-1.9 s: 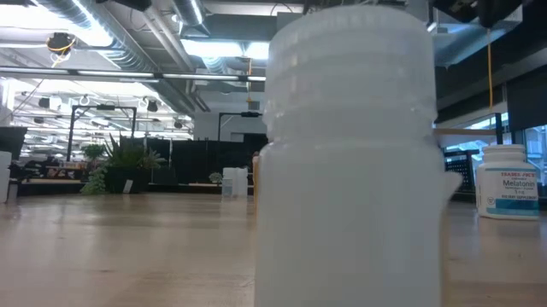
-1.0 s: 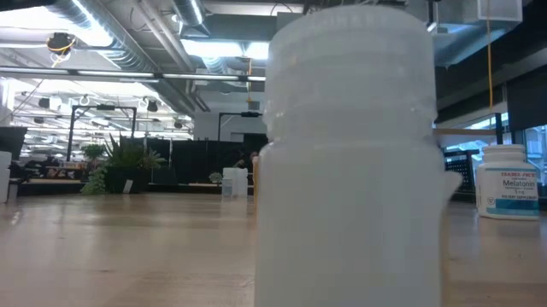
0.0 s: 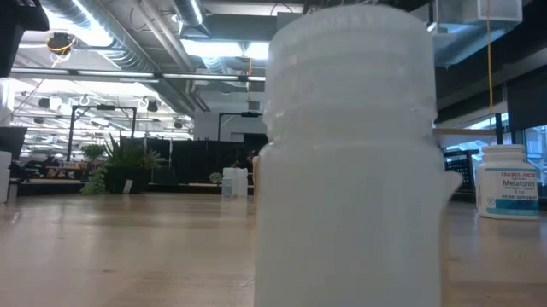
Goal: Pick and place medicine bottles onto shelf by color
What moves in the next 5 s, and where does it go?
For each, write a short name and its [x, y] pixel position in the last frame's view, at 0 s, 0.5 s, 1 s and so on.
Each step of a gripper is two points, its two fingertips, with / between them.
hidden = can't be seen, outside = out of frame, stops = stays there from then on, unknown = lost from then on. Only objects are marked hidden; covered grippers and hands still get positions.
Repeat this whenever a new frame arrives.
robot's left gripper: outside [4, 77]/outside [14, 77]/outside [15, 77]/outside [15, 76]/outside [16, 76]/outside [24, 76]/outside stops
robot's right gripper: outside outside outside outside outside/[288, 10] outside/[291, 6] outside outside outside/[275, 45] outside/[273, 44] outside/[269, 1]

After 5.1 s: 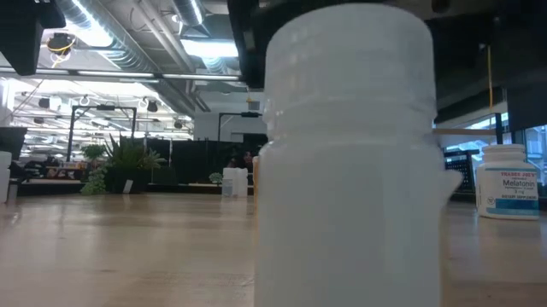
translucent white bottle with yellow label: [350, 169] [370, 168] [355, 166] [342, 147] [336, 60] [322, 13] [356, 4] [374, 12] [393, 27] [405, 44] [413, 63]
robot's left gripper: [26, 75]/outside [26, 75]/outside [26, 75]/outside [26, 75]/outside [27, 75]/outside [43, 73]/outside [86, 72]/[56, 40] [165, 71]/[166, 60] [217, 65]/[231, 64] [219, 76]/[234, 81] [219, 84]/[234, 90]
robot's right gripper: outside/[277, 4] outside/[249, 32] outside/[277, 37] [410, 2]/[257, 42] outside outside outside outside [387, 7]/[383, 14] [406, 24]/[414, 25] [418, 46]/[431, 46]

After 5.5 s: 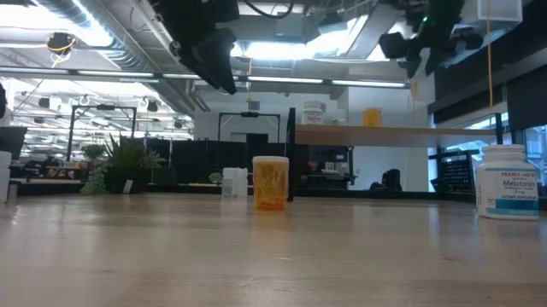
translucent white bottle with yellow label: [421, 82] [416, 95] [410, 109] [407, 114] [406, 112] [407, 108] [410, 104] [415, 108] [415, 111] [409, 115] [406, 118]
robot's right gripper: [408, 72]/[422, 70] [406, 87]/[419, 85] [399, 104]/[412, 102] [397, 108]/[409, 105] [397, 108]/[409, 106] [394, 92]/[407, 90] [395, 91]/[408, 91] [408, 100]/[420, 99] [405, 100]/[418, 99] [397, 103]/[409, 102] [397, 108]/[409, 108]

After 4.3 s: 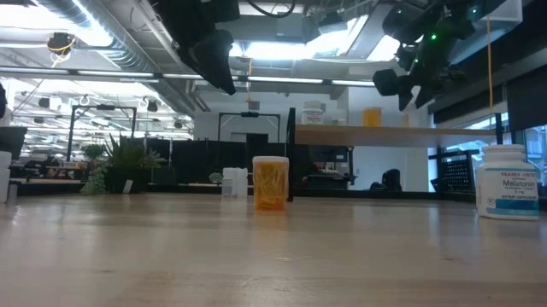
robot's left gripper: [220, 86]/[233, 93] [220, 86]/[233, 93] [220, 86]/[233, 93] [220, 86]/[233, 93] [220, 86]/[233, 93] [220, 86]/[233, 93] [220, 86]/[233, 93] [221, 86]/[233, 93] [172, 93]/[180, 100] [62, 89]/[78, 92] [20, 95]/[36, 103]
robot's right gripper: [400, 103]/[412, 102] [395, 107]/[408, 107] [396, 109]/[410, 109] [395, 106]/[412, 105] [394, 81]/[412, 82] [374, 38]/[386, 40] [374, 7]/[362, 13] [364, 21]/[352, 29] [365, 25]/[352, 32] stops

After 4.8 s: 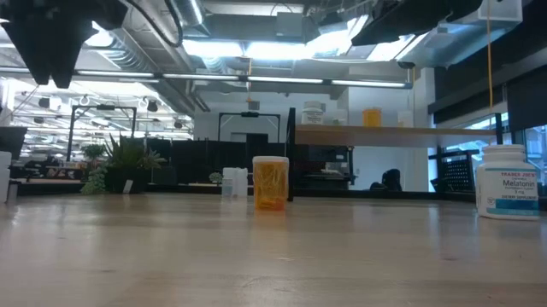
translucent white bottle: [2, 177] [2, 177] [2, 177] [2, 177] [2, 177] [1, 178] [10, 171] [35, 153] [61, 136] [174, 71] [257, 70]
robot's left gripper: [42, 85]/[61, 90] [2, 127]/[8, 140] outside outside outside/[6, 173] outside outside outside [65, 125]/[71, 125] [174, 68]/[179, 63] [257, 63]/[260, 58]
robot's right gripper: [365, 27]/[352, 34] [364, 26]/[352, 35] [364, 26]/[352, 35] [365, 26]/[352, 35] [365, 26]/[353, 35] [365, 26]/[353, 36] [365, 26]/[353, 36] [365, 26]/[353, 36] [365, 26]/[353, 36] [370, 6]/[359, 17] outside/[378, 8]

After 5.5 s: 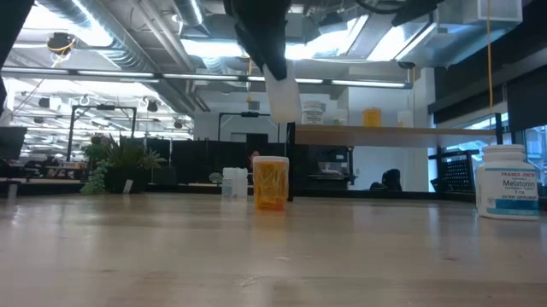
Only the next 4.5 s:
translucent white bottle: [283, 91] [284, 124] [280, 151] [277, 156] [280, 164] [281, 174] [279, 187] stops
robot's left gripper: [279, 85]/[282, 80] [279, 114]/[282, 109] [269, 141]/[272, 141] [274, 140]/[276, 140] [279, 146]/[284, 146] [278, 159]/[282, 160] [276, 159]/[283, 160] [276, 157]/[286, 160] [270, 95]/[279, 89] [220, 32]/[227, 25]

